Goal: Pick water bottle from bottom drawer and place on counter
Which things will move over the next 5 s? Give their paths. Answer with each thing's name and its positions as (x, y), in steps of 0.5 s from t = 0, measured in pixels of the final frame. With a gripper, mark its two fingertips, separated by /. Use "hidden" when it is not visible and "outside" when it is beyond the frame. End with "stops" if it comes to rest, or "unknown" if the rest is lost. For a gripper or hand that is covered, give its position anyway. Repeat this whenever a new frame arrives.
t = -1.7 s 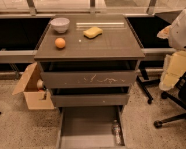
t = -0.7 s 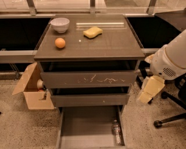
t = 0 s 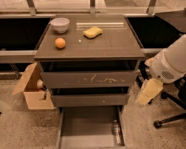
robot gripper: (139, 104)/(145, 63) (127, 111)/(138, 77) (121, 115)/(134, 85) (118, 117)/(132, 89) (115, 118)/(130, 93) (110, 119)/(127, 98) (107, 119)/(126, 101) (106, 119)/(125, 104) (107, 119)/(126, 107) (106, 119)/(126, 110) (104, 121)/(125, 114)

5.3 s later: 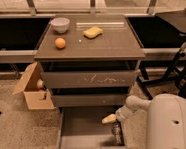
clear plastic water bottle: (117, 133) (117, 133) (117, 133) (117, 133) (117, 133) (117, 133) (117, 133) (114, 133) (114, 133) (114, 133) (111, 134)
robot gripper: (103, 122)/(124, 117) (102, 123)/(122, 120) (99, 123)/(119, 123) (98, 124)/(118, 124) (97, 125)/(118, 125) (98, 126)/(119, 127) (99, 127)/(119, 129) (98, 128)/(118, 129) (98, 129)/(118, 130) (99, 130)/(117, 131) (101, 132)/(116, 132)

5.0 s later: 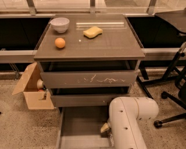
clear plastic water bottle: (111, 134) (109, 134) (111, 133) (112, 132) (113, 130) (116, 128) (120, 122) (122, 117) (123, 116) (125, 110) (128, 105)
robot gripper: (101, 132)/(116, 132) (105, 132)/(114, 132) (107, 132)/(115, 131) (108, 130)/(116, 129) (109, 129)/(117, 127) (111, 126)/(119, 124) (114, 121)/(121, 118) (117, 118)/(123, 112) (117, 117)/(123, 111) (119, 111)/(125, 103) (122, 107)/(127, 97)

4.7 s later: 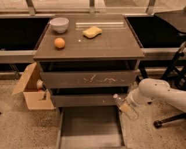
clear plastic water bottle: (126, 108) (128, 104) (130, 101) (131, 94) (133, 82) (134, 70) (132, 59) (127, 47) (124, 40) (123, 38) (119, 36)
robot gripper: (120, 109)/(126, 100) (122, 106)/(127, 96) (124, 103)/(129, 92) (126, 98)/(130, 85) (128, 86)/(131, 73) (129, 75)/(131, 60) (127, 65)/(128, 49) (123, 53)/(122, 37) (121, 46)/(120, 30) (119, 43)/(118, 28) (115, 41)/(115, 27)

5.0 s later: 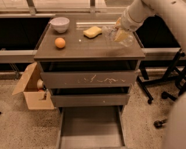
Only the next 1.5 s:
clear plastic water bottle: (119, 36) (117, 35) (117, 37) (116, 39)
robot gripper: (115, 41)/(115, 27) (113, 39)/(114, 26) (111, 40)/(112, 29) (110, 44)/(112, 32)

